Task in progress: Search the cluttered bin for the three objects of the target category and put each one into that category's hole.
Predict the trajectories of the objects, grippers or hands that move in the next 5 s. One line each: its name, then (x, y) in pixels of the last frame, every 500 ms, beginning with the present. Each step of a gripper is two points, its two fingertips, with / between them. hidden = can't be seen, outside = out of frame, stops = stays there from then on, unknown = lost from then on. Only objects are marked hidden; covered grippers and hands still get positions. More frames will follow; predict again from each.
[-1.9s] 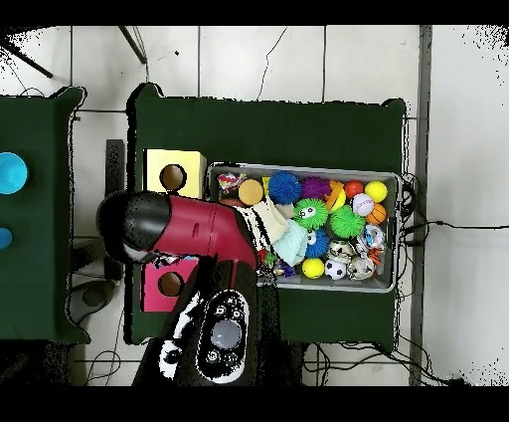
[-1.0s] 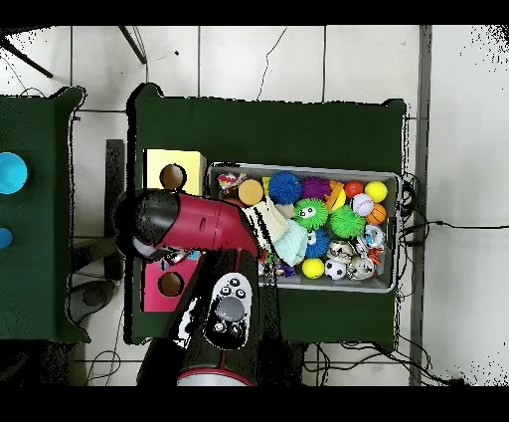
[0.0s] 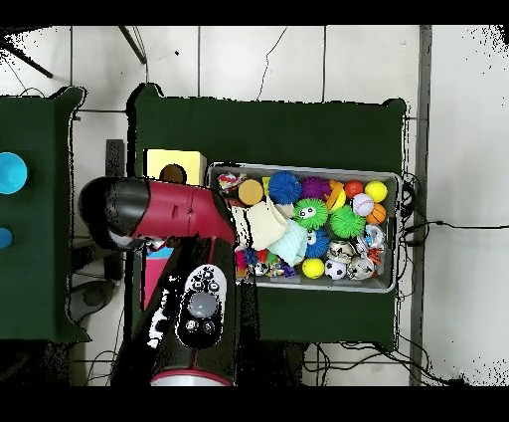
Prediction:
silver and blue foil-wrapped toy: (158, 231) (168, 217) (173, 217) (173, 218) (172, 224) (171, 216) hidden (169, 208) (171, 209) (173, 209) (168, 212)
gripper: (155, 231)/(164, 238) (167, 216)/(176, 223) (171, 215)/(179, 223) (171, 218)/(179, 225) (169, 225)/(177, 232) (169, 218)/(177, 225) (176, 190)/(184, 198) (176, 192)/(184, 199) (176, 201)/(185, 208) (178, 203)/(187, 210) (175, 209)/(183, 216)

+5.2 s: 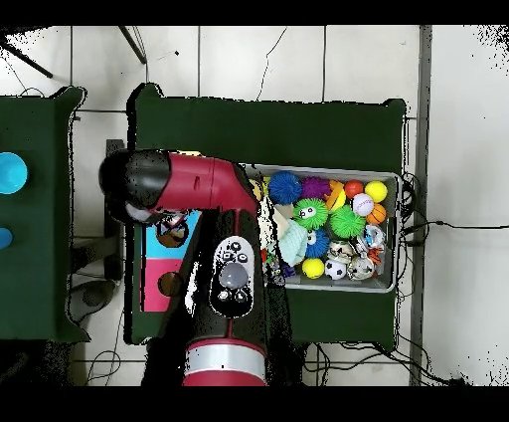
silver and blue foil-wrapped toy: (165, 213) (151, 221) (165, 218) (171, 219) (170, 220) (171, 228) (172, 236) (174, 237) (168, 235) stops
gripper: (166, 209)/(175, 217) (155, 212)/(164, 220) (163, 210)/(172, 218) (167, 212)/(176, 219) (166, 215)/(175, 222) (168, 224)/(176, 231) (169, 235)/(178, 243) (171, 230)/(179, 237) (165, 229)/(174, 236) stops

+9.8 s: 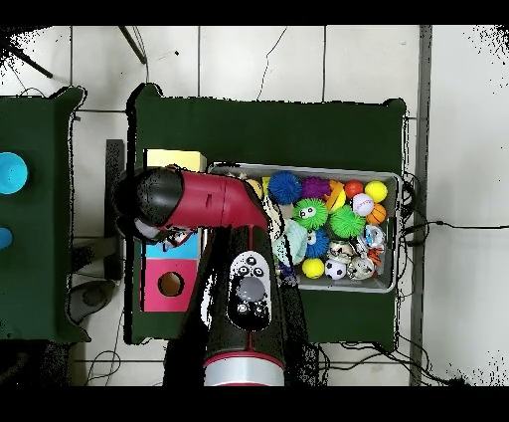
gripper: (173, 226)/(181, 234) (171, 226)/(179, 233) (170, 226)/(179, 233) (170, 226)/(179, 233) (170, 226)/(179, 234) (168, 225)/(181, 236) (168, 225)/(181, 236) (168, 225)/(181, 236) (171, 222)/(184, 232) (171, 202)/(186, 210) (192, 193)/(206, 203)

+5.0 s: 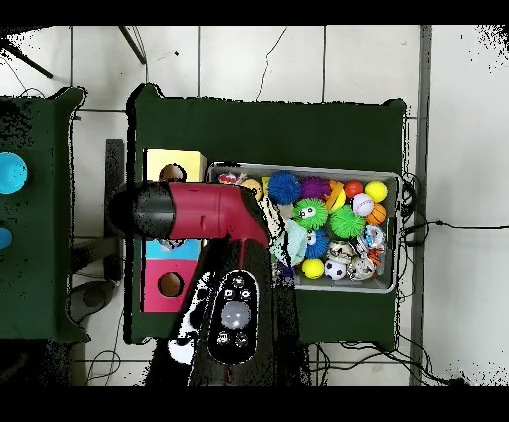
gripper: (192, 193)/(206, 203) (208, 188)/(221, 200) (201, 188)/(215, 199) (197, 185)/(212, 196) (196, 186)/(211, 197) (196, 193)/(211, 204) (187, 210)/(202, 221) (171, 215)/(186, 225) (170, 213)/(185, 224) (175, 211)/(190, 222) (174, 210)/(189, 220)

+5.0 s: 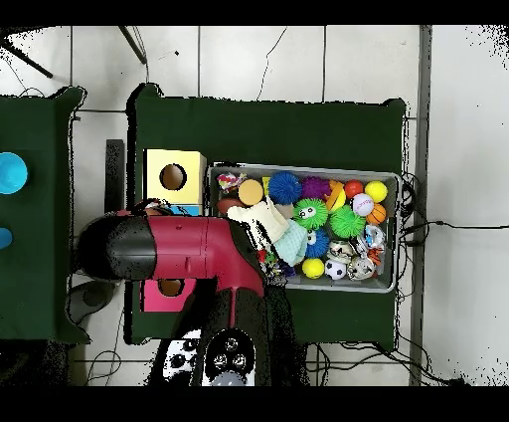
gripper: (174, 210)/(189, 220) (174, 209)/(190, 220) (174, 207)/(190, 218) (185, 211)/(185, 211) (185, 212)/(185, 212) (188, 218)/(188, 218) (187, 233)/(187, 233) (162, 257)/(162, 257) (145, 276)/(145, 276) (168, 279)/(168, 279) (201, 248)/(201, 248)

